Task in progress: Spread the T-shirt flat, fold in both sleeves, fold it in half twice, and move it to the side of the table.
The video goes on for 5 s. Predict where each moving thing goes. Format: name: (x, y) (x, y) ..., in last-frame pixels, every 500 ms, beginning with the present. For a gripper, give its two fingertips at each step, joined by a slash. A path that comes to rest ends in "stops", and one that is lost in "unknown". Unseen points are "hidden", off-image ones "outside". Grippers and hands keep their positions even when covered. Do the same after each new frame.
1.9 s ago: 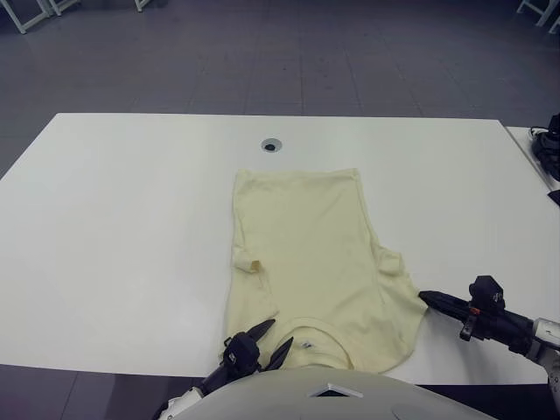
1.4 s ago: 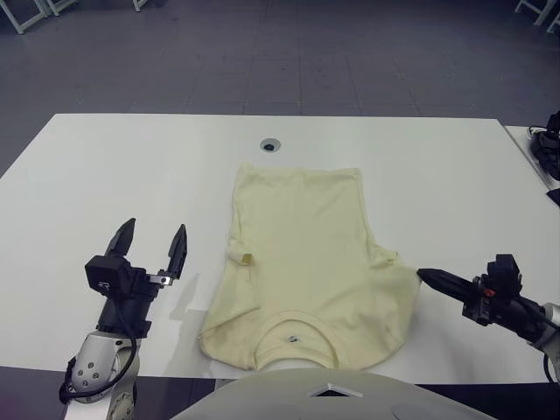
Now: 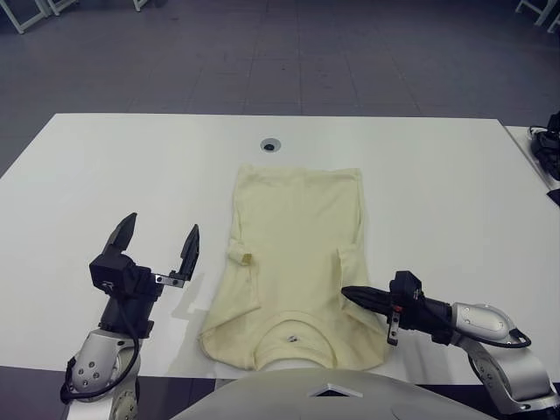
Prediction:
pale yellow T-shirt: (296, 276) (296, 276) (296, 276) (296, 276) (296, 276) (296, 276) (296, 276) (298, 277) (299, 283) (299, 295) (301, 307)
left gripper: (136, 213)/(197, 224) (141, 212)/(194, 230) (155, 222)/(175, 266) (201, 279)/(196, 320) (211, 296)/(204, 328) (212, 318)/(205, 333) (212, 327)/(207, 333) (211, 327)/(207, 334) (208, 328)/(203, 335) (194, 367)/(191, 376) (207, 381)/(199, 395)
right gripper: (341, 291)/(342, 289) (354, 282)/(362, 261) (411, 247)/(435, 209) (397, 312)/(399, 265) (392, 336)/(388, 288) (387, 352)/(379, 305) (384, 353)/(373, 322) (383, 349)/(372, 337) (389, 346)/(379, 336) (406, 339)/(396, 325) (418, 359)/(409, 343)

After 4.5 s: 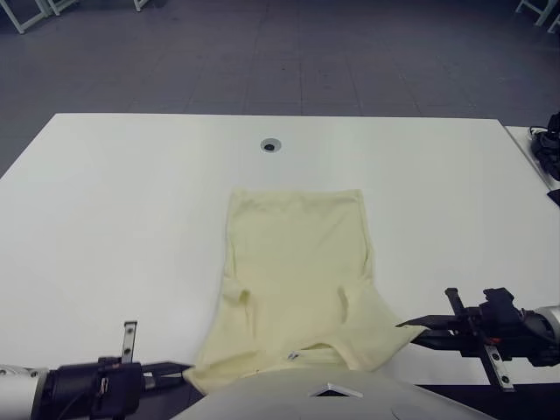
pale yellow T-shirt: (299, 295) (301, 307) (297, 270) (291, 253) (290, 235) (289, 225) (287, 220) (292, 219) (311, 216) (306, 234) (301, 252)
left gripper: (194, 367)/(191, 376) (207, 381)/(199, 395) (200, 241)/(202, 250) (202, 206)/(205, 214) (208, 185)/(211, 192) (193, 167)/(203, 174) (164, 149)/(186, 157) (142, 106)/(192, 132) (149, 114)/(204, 149) (157, 117)/(211, 153) (165, 120)/(218, 157)
right gripper: (406, 339)/(396, 325) (418, 359)/(409, 343) (381, 253)/(374, 242) (365, 210)/(366, 199) (358, 188)/(359, 180) (356, 173)/(365, 161) (356, 157)/(379, 138) (332, 185)/(348, 145) (344, 194)/(350, 153) (338, 225)/(339, 180) (331, 256)/(328, 207)

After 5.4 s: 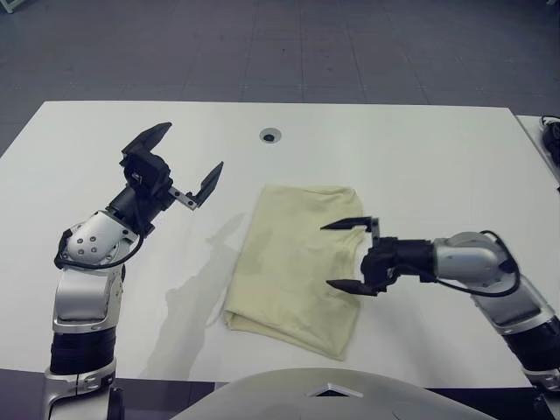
pale yellow T-shirt: (297, 266) (297, 266) (297, 266) (297, 266) (297, 266) (297, 271) (294, 288) (292, 304) (293, 285) (290, 268) (287, 255)
left gripper: (172, 123)/(223, 161) (190, 176)/(224, 214) (209, 229)/(224, 268) (228, 283)/(225, 321) (236, 306)/(232, 322) (235, 320)/(232, 329) (229, 344)/(227, 352) (221, 354)/(219, 362) (220, 284)/(219, 291) (231, 241)/(231, 247) (231, 205)/(235, 213)
right gripper: (326, 281)/(319, 228) (333, 301)/(325, 252) (340, 322)/(332, 276) (347, 342)/(338, 299) (343, 349)/(333, 325) (346, 346)/(338, 336) (360, 345)/(353, 338) (375, 333)/(368, 323) (361, 278)/(357, 272) (351, 241)/(349, 234) (345, 210)/(347, 200)

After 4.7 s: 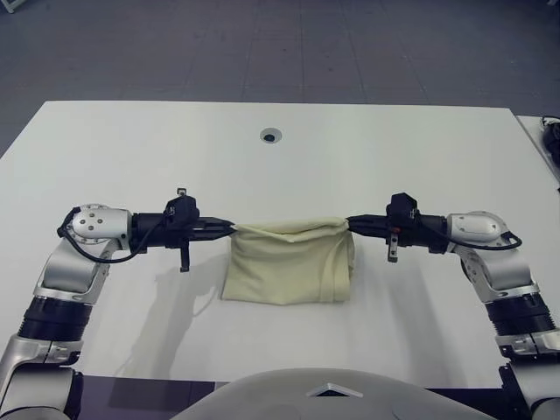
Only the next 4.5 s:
pale yellow T-shirt: (290, 262) (285, 250) (285, 250) (321, 250) (357, 250) (392, 252) (429, 263) (431, 265) (435, 268) (435, 268)
left gripper: (235, 224)/(236, 230) (227, 192)/(234, 202) (157, 136)/(191, 155) (155, 143)/(198, 163) (154, 150)/(204, 172) (154, 159)/(211, 182) (158, 176)/(216, 198) (162, 145)/(227, 162) (192, 148)/(250, 158) (200, 158)/(255, 168)
right gripper: (347, 227)/(346, 219) (343, 199)/(347, 187) (324, 204)/(338, 171) (343, 217)/(364, 186) (362, 229)/(390, 200) (387, 240)/(424, 216) (431, 242)/(487, 235) (414, 131)/(499, 116) (380, 158)/(444, 157) (366, 169)/(425, 167)

